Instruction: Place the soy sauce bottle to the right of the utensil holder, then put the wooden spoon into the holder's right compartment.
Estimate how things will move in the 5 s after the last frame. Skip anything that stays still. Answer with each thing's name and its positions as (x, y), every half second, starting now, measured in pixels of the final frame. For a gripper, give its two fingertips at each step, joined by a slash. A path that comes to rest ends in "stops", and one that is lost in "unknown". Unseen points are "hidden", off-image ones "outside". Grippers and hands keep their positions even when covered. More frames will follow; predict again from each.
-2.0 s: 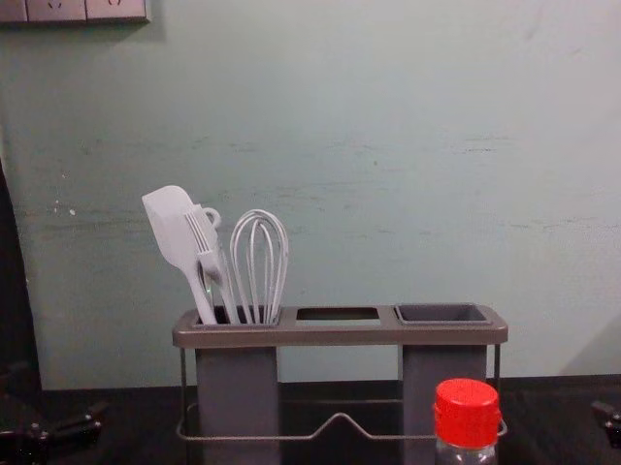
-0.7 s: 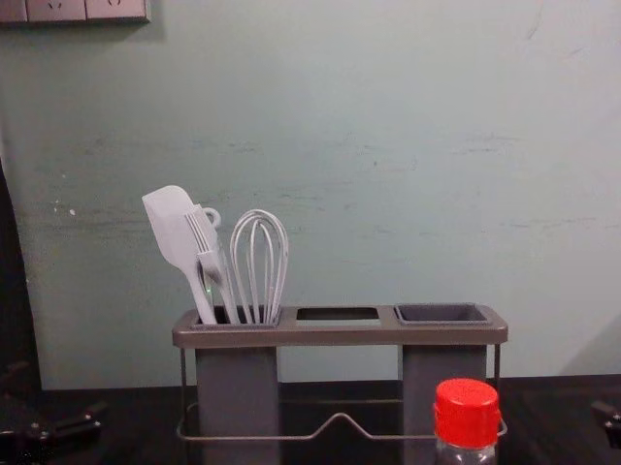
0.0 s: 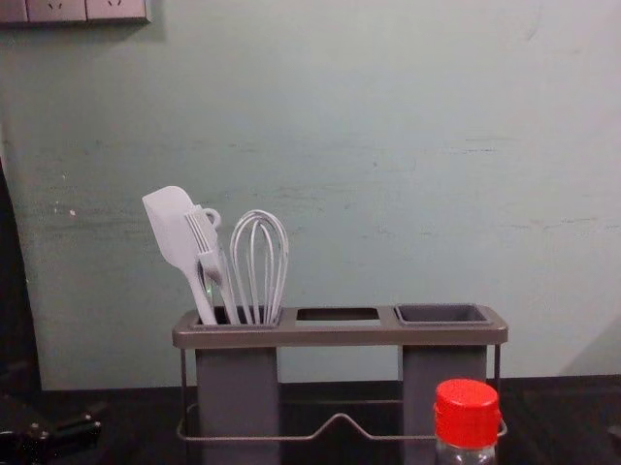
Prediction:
soy sauce bottle with red cap: (467, 428) (467, 428) (467, 428) (467, 428) (467, 428) (467, 428) (504, 423) (551, 418) (598, 412) (596, 406) (595, 400)
right gripper: (612, 432)/(619, 387) (579, 449)/(619, 396) (501, 460)/(603, 389) (436, 451)/(544, 390) (417, 439)/(522, 391) (399, 427)/(499, 393) (441, 403)/(531, 375) (498, 376)/(576, 352) (555, 349)/(619, 329) (559, 335)/(619, 319) (564, 322)/(619, 309)

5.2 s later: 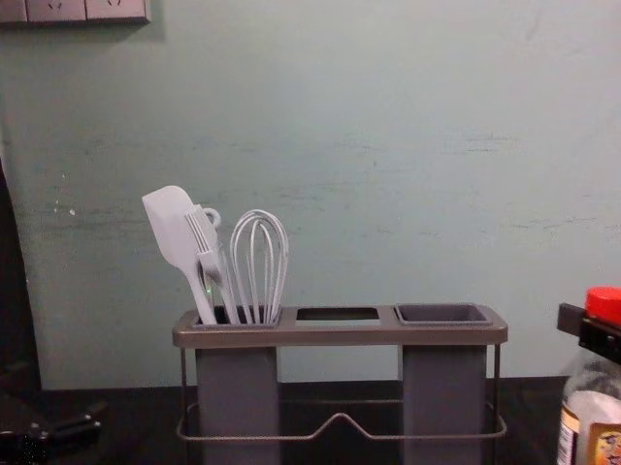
soy sauce bottle with red cap: (595, 397) (558, 388) (546, 385) (541, 390) (541, 394) stops
right gripper: (566, 317)/(619, 305) (529, 302)/(598, 298) (518, 300)/(585, 296) (513, 304)/(580, 301) (516, 302)/(583, 297) (522, 287)/(590, 276) (528, 272)/(598, 256) (513, 387)/(594, 362) (505, 455)/(592, 426) outside outside

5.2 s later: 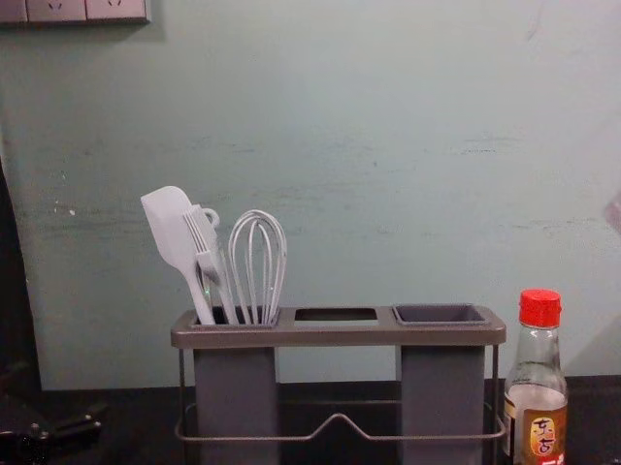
wooden spoon: hidden hidden hidden hidden hidden hidden hidden (575, 420) (585, 335) (583, 316) (583, 309)
right gripper: outside outside outside outside outside outside outside (517, 437)/(612, 397) (509, 323)/(601, 253) (505, 300)/(597, 222) (504, 292)/(596, 214)

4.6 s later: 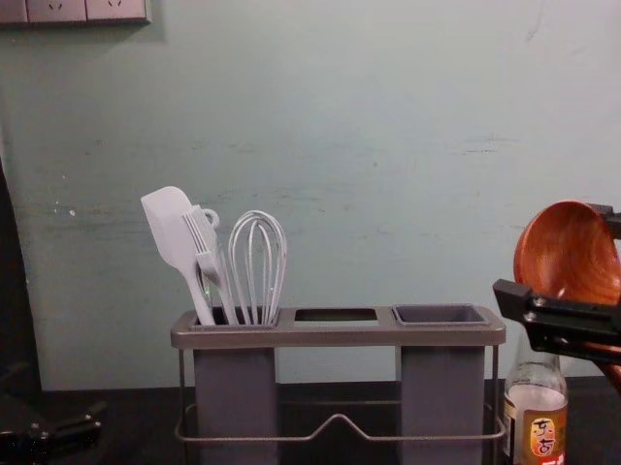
wooden spoon: (583, 312) (583, 308) (529, 247) (450, 167) (419, 128) (418, 170) (422, 250) (427, 301) (429, 321) (428, 331) (424, 335)
right gripper: (504, 295)/(596, 216) (504, 292)/(596, 213) (436, 177)/(523, 109) (373, 101)/(457, 42) (350, 61)/(436, 12) (355, 95)/(436, 46) (364, 172)/(440, 125) (373, 224)/(445, 177) (378, 246)/(449, 197) (382, 222)/(455, 179) (385, 139)/(465, 110)

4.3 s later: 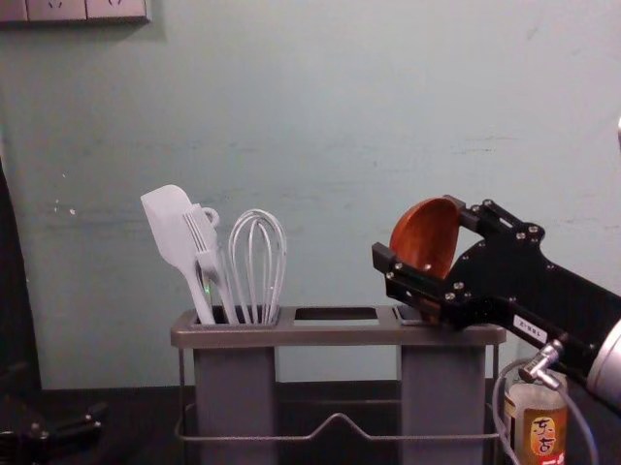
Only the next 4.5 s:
wooden spoon: (430, 329) (426, 333) (422, 337) (418, 341) stops
right gripper: (380, 256)/(451, 206) (384, 172)/(461, 138) (387, 88)/(471, 69) (391, 5)/(480, 0) (511, 62)/(558, 32) (607, 108)/(619, 58) outside outside outside (615, 360)/(619, 325)

